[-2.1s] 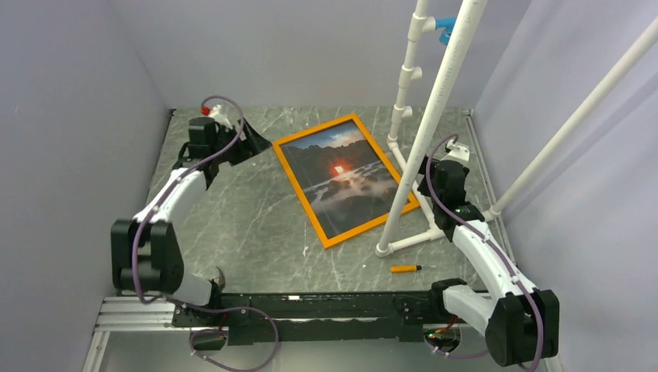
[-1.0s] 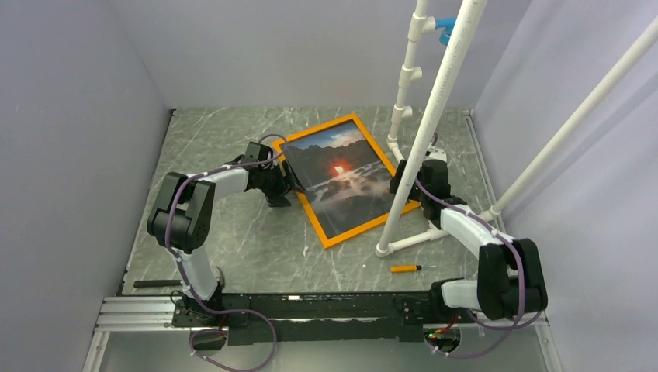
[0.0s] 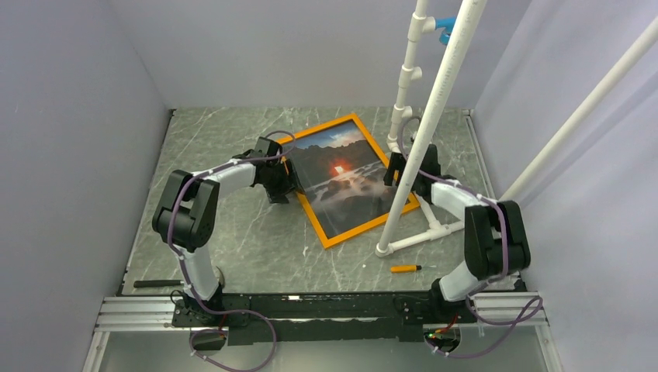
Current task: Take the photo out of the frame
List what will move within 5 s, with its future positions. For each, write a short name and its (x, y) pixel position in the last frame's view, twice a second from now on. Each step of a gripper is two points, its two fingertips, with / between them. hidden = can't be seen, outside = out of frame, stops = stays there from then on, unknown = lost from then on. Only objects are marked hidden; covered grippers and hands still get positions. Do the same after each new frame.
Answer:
orange wooden picture frame: (344, 179) (344, 179) (338, 178) (325, 179) (318, 180) (314, 183) stops
robot's left gripper: (288, 201)/(304, 193) (283, 186)/(302, 179) (282, 180)/(301, 176) (290, 168)/(305, 162) (327, 156)/(337, 148) (338, 157)/(349, 149) (338, 154)/(349, 148) (303, 175)/(320, 174) (303, 228)/(324, 234) (307, 226)/(329, 238) (323, 217)/(344, 238)
robot's right gripper: (386, 178)/(407, 182) (383, 175)/(399, 174) (384, 176)/(390, 175) (372, 179)/(377, 178) (366, 179)/(371, 178) (362, 177)/(366, 175) (357, 171)/(357, 171) (359, 177)/(367, 177) (360, 195)/(369, 194) (361, 194)/(363, 194) (360, 190)/(363, 189)

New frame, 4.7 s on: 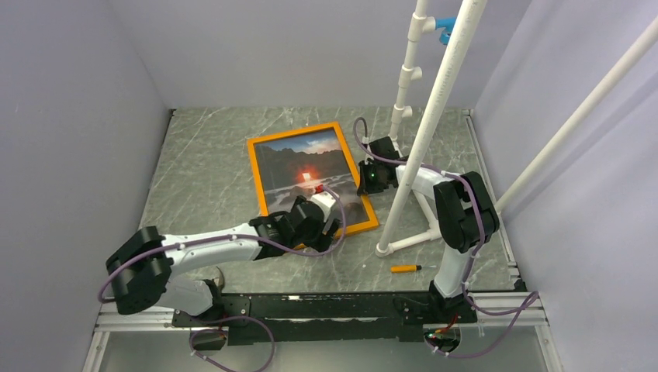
orange wooden picture frame: (311, 186) (307, 183) (307, 180) (305, 178) (299, 176) (294, 169) (295, 167) (296, 165) (316, 157) (352, 141) (358, 135)
robot's left gripper: (308, 222)/(331, 237) (334, 214)/(352, 235) (333, 209)/(344, 225) (331, 213)/(336, 221) (322, 215)/(327, 222) (316, 210)/(324, 216) (320, 210)/(327, 216) (324, 208)/(332, 214) (320, 197)/(342, 207) (292, 185)/(314, 187) (289, 168)/(304, 158)
robot's right gripper: (361, 193)/(363, 193) (359, 189)/(362, 188) (359, 189)/(362, 189) (356, 187)/(359, 187) (345, 183)/(360, 184) (346, 164)/(364, 171) (337, 164)/(350, 171) (337, 170)/(339, 171) (352, 159)/(355, 160) (383, 129)/(387, 128) (369, 129)/(375, 127)

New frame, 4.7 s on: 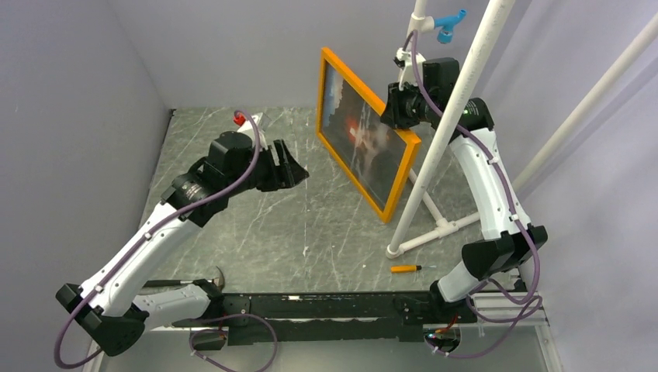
orange wooden picture frame: (365, 135) (352, 135) (344, 136) (344, 136) (343, 136) (332, 140) (337, 162) (336, 184) stops
robot's left gripper: (288, 175)/(308, 172) (293, 160)/(304, 142) (326, 127)/(337, 107) (342, 122)/(350, 109) (344, 117)/(347, 111) (327, 133)/(331, 127) (301, 169)/(305, 166) (289, 203)/(289, 203) (285, 206)/(297, 199) (283, 202)/(297, 194) (275, 152)/(294, 149)
robot's right gripper: (382, 119)/(388, 117) (360, 135)/(365, 132) (356, 134)/(362, 131) (356, 134)/(361, 131) (348, 140)/(369, 127) (362, 146)/(379, 142) (368, 136)/(387, 137) (381, 164)/(406, 170) (402, 199)/(428, 213) (419, 247)/(425, 254) (416, 262)/(422, 269)

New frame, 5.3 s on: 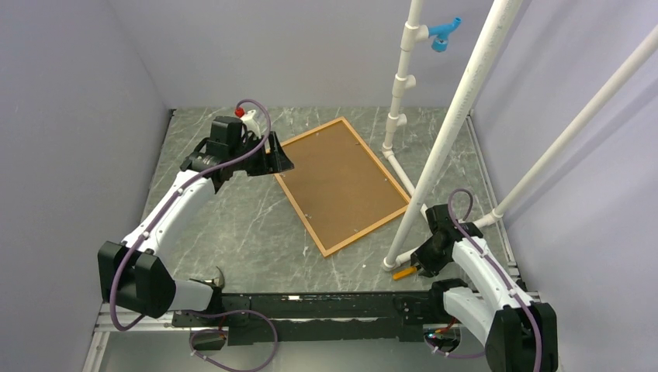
orange-handled screwdriver: (410, 270) (412, 268) (413, 253) (377, 223) (341, 193) (324, 191) (319, 192) (313, 185) (313, 181) (314, 179) (320, 190)
robot's left gripper: (275, 168)/(293, 165) (275, 167)/(293, 164) (276, 170)/(294, 167) (299, 151)/(312, 147) (309, 162)/(317, 157) (314, 169)/(321, 164) (320, 169)/(320, 169) (309, 168)/(309, 168) (304, 164)/(304, 164) (303, 162)/(303, 162) (292, 175)/(298, 166)
robot's right gripper: (414, 265)/(421, 273) (415, 268)/(418, 272) (419, 248)/(422, 251) (393, 192)/(397, 193) (330, 173)/(332, 172) (316, 185)/(317, 183) (316, 183)/(317, 181) (314, 187)/(332, 182) (309, 184)/(318, 182) (309, 182)/(312, 182) (322, 200)/(324, 200)

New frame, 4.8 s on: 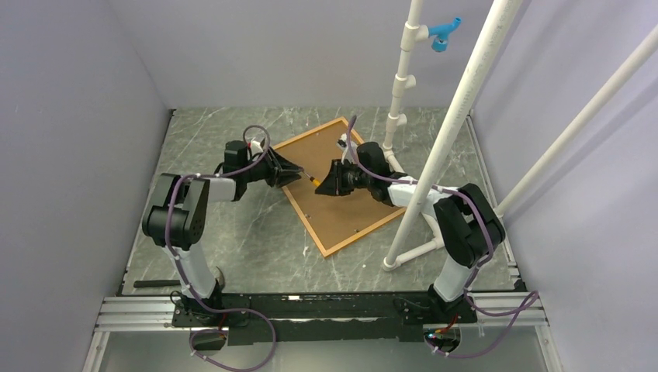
orange-handled screwdriver: (318, 183) (325, 204) (326, 221) (327, 221) (327, 223) (325, 217) (320, 208) (313, 195) (305, 182) (300, 184) (296, 183)
white PVC pipe stand: (450, 145) (450, 145) (446, 146) (446, 146) (446, 146) (446, 146) (444, 146) (439, 146) stops
robot's left gripper: (301, 175)/(303, 169) (277, 191)/(286, 181) (281, 199)/(289, 190) (288, 198)/(291, 195) (289, 198)/(291, 195) (289, 198)/(291, 195) (281, 194)/(289, 185) (266, 170)/(277, 161) (262, 167)/(271, 158) (265, 173)/(273, 165) (268, 174)/(273, 169)
robot's right gripper: (317, 191)/(319, 191) (327, 211)/(329, 210) (326, 228)/(329, 227) (327, 228)/(330, 227) (329, 231)/(331, 230) (326, 224)/(328, 223) (315, 211)/(318, 211) (311, 197)/(313, 197) (305, 187)/(307, 187) (299, 190)/(301, 190) (296, 189)/(298, 189)

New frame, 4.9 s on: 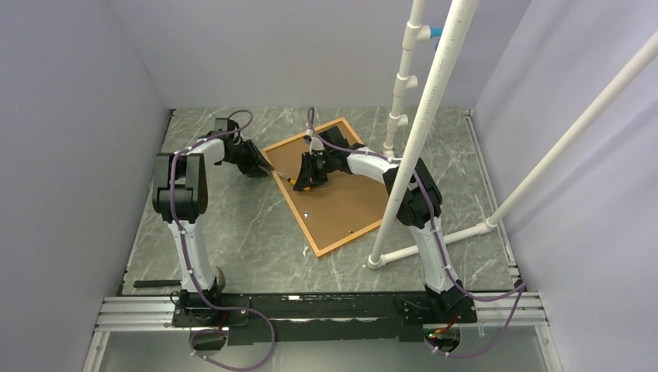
orange wooden picture frame: (334, 185) (334, 185) (334, 185) (334, 185) (334, 185) (334, 185) (332, 185) (327, 184) (321, 184) (312, 185) (311, 185)
orange-handled screwdriver: (296, 183) (295, 182) (299, 177) (320, 176) (349, 186) (350, 190) (349, 192) stops
robot's left gripper: (268, 174)/(273, 168) (270, 174)/(274, 169) (270, 174)/(274, 169) (267, 177)/(277, 167) (277, 185)/(290, 177) (297, 236)/(310, 229) (301, 239)/(314, 234) (307, 233)/(307, 232) (273, 218)/(273, 218) (242, 217)/(259, 210) (259, 250)/(267, 232)
robot's right gripper: (296, 189)/(298, 189) (294, 188)/(297, 188) (296, 180)/(298, 180) (321, 178)/(323, 178) (350, 196)/(352, 196) (349, 197)/(352, 197) (349, 198)/(351, 197) (349, 198)/(351, 198) stops

